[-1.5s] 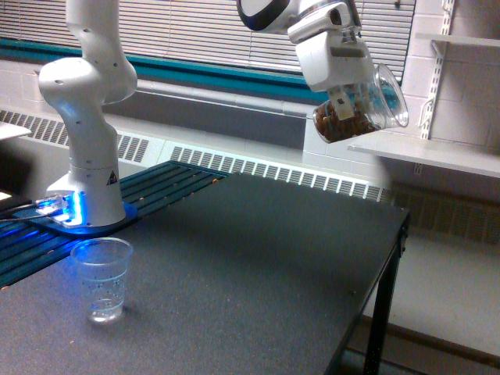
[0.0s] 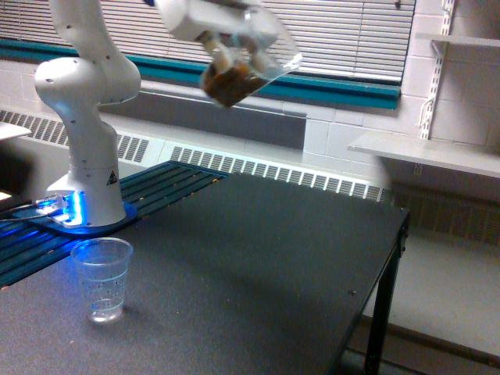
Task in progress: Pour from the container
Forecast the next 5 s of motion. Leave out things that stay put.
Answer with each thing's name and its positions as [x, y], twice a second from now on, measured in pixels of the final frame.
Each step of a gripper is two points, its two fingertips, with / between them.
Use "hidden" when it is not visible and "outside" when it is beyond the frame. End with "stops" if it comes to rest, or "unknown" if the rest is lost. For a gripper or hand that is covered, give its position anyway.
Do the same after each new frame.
clear plastic jar: [250, 59] [195, 81] [139, 112] [115, 128] [83, 143] [72, 154] [59, 165] [52, 173] [51, 178] [51, 180] [51, 182]
brown almonds: [232, 84] [177, 104] [122, 133] [98, 145] [68, 153] [57, 160] [45, 170] [39, 177] [41, 182] [43, 186] [45, 189]
gripper: [247, 74]/[251, 74] [184, 95]/[188, 95] [135, 125]/[140, 125] [113, 141]/[117, 141] [81, 152]/[85, 153] [67, 158]/[71, 158] [55, 170]/[59, 170] [45, 178]/[49, 178] [46, 182]/[49, 183] stops

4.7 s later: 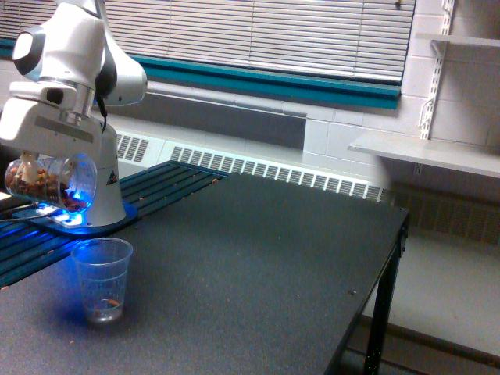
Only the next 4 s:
brown almonds: [44, 187] [45, 190] [47, 193] [52, 201] [70, 240] [85, 268] [96, 288] [103, 300] [105, 302]
gripper: [46, 184]/[50, 184] [45, 184]/[49, 185] [44, 185]/[48, 186] [44, 186]/[47, 187] [43, 186]/[46, 187] [44, 185]/[47, 186] [45, 184]/[48, 185] [43, 180]/[46, 180] [41, 173]/[43, 174]

